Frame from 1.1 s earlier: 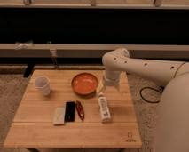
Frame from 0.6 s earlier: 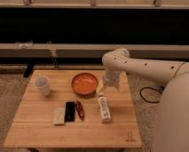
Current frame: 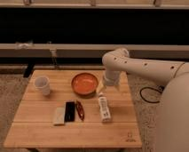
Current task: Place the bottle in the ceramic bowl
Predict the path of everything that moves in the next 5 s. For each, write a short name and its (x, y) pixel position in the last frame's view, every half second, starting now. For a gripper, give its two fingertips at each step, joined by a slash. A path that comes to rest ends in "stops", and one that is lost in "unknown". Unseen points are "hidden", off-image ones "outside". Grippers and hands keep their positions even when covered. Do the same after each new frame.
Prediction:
white bottle with label: (104, 108) (104, 108) (104, 108) (104, 108) (104, 108) (104, 108) (104, 108) (105, 106) (111, 103) (109, 87) (98, 76)
robot's right gripper: (97, 93)/(116, 89) (97, 93)/(116, 89) (97, 93)/(116, 89) (98, 96)/(117, 92) (95, 104)/(113, 99) (93, 110)/(111, 105) (94, 114)/(109, 109) (102, 115)/(106, 113) (111, 107)/(112, 107) (112, 93)/(113, 92) (97, 82)/(98, 81)

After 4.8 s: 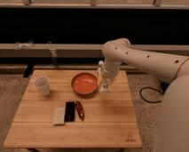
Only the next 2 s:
white bottle with label: (103, 78) (89, 74) (89, 78) (89, 82) (89, 85)
robot's right gripper: (104, 85)/(106, 85) (88, 80)/(92, 79) (78, 82)/(91, 79) (76, 84)/(92, 79) (76, 84)/(92, 79)

